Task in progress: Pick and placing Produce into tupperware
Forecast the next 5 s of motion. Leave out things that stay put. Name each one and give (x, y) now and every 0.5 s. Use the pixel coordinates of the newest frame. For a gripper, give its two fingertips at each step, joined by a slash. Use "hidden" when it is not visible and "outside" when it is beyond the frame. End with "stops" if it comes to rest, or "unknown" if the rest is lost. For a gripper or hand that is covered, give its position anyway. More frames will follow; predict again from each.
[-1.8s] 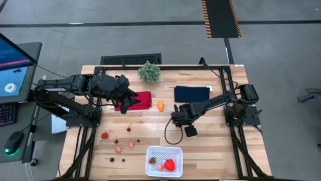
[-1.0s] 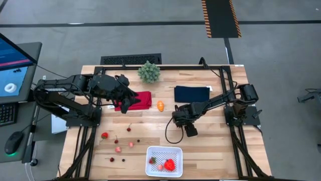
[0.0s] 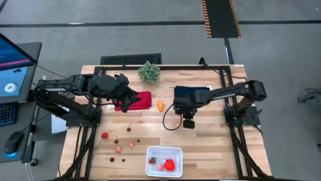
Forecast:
robot's right gripper: (185, 118)/(185, 118) (172, 141)/(172, 141) (170, 160)/(170, 159) (169, 152)/(169, 145) (167, 124)/(171, 118) (170, 125)/(177, 119) (174, 128)/(180, 122) (175, 132)/(180, 125) (176, 131)/(182, 124) (174, 131)/(179, 125) (176, 128)/(177, 127)

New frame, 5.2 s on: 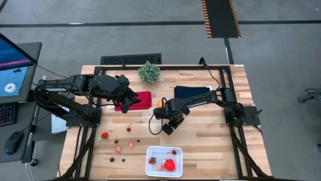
robot's left gripper: (139, 95)/(141, 100) (134, 98)/(136, 104) (134, 98)/(137, 104) (134, 99)/(137, 104) (136, 94)/(138, 99) (126, 82)/(129, 86) (112, 83)/(114, 87) (107, 86)/(107, 91) (105, 87)/(106, 92) stops
robot's right gripper: (175, 128)/(177, 126) (171, 137)/(172, 135) (169, 159)/(170, 156) (169, 167)/(170, 163) (168, 164)/(171, 155) (159, 130)/(165, 124) (149, 106)/(157, 106) (155, 99)/(163, 101) (153, 108)/(161, 109) (149, 107)/(157, 108) (147, 110)/(157, 110)

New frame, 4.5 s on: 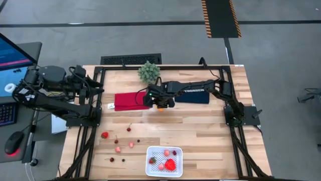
orange toy mango: (160, 106) (160, 106) (160, 106) (160, 106) (160, 106) (160, 106) (160, 106) (160, 106) (160, 106) (159, 111) (158, 130)
robot's right gripper: (149, 107)/(157, 108) (147, 110)/(157, 110) (155, 107)/(166, 108) (154, 105)/(165, 105) (154, 104)/(165, 104) (155, 102)/(166, 102) (154, 106)/(164, 106) (154, 108)/(164, 107) (156, 108)/(164, 107) (154, 108)/(161, 107) (149, 117)/(156, 115)

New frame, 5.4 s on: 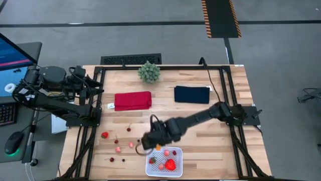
orange toy mango: (158, 145) (162, 161) (160, 159) stops
robot's left gripper: (104, 85)/(105, 91) (104, 87)/(105, 92) (105, 88)/(105, 94) (105, 88)/(105, 95) (105, 90)/(105, 96) (107, 82)/(109, 88) (110, 83)/(112, 88) (113, 81)/(116, 86) (115, 81)/(119, 86) (114, 79)/(118, 83) (115, 79)/(119, 83)
robot's right gripper: (152, 142)/(160, 140) (157, 160)/(166, 158) (148, 159)/(161, 156) (126, 134)/(135, 127) (131, 88)/(136, 77) (126, 93)/(121, 79) (146, 95)/(138, 85) (170, 93)/(166, 82) (188, 96)/(185, 87) (196, 104)/(193, 96) (199, 104)/(199, 95)

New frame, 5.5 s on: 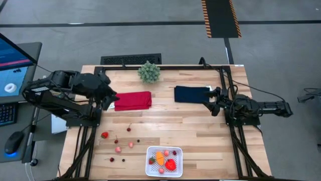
robot's left gripper: (117, 94)/(120, 98) (120, 103)/(123, 109) (127, 126)/(130, 131) (133, 131)/(137, 135) (132, 129)/(136, 133) (133, 135)/(138, 140) (134, 138)/(141, 147) (135, 136)/(142, 146) (136, 137)/(141, 145) (135, 138)/(140, 145) (136, 139)/(139, 147)

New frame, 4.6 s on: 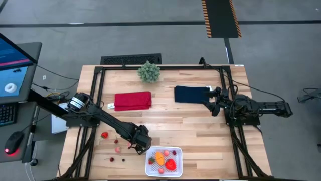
robot's left gripper: (135, 138)/(140, 145) (136, 139)/(138, 147) (137, 139)/(138, 148) (138, 138)/(139, 147) (138, 139)/(138, 145) (138, 141)/(138, 144) (138, 142)/(138, 142) (138, 140)/(139, 144) (137, 139)/(138, 144) (137, 139)/(137, 142) (135, 138)/(136, 140)

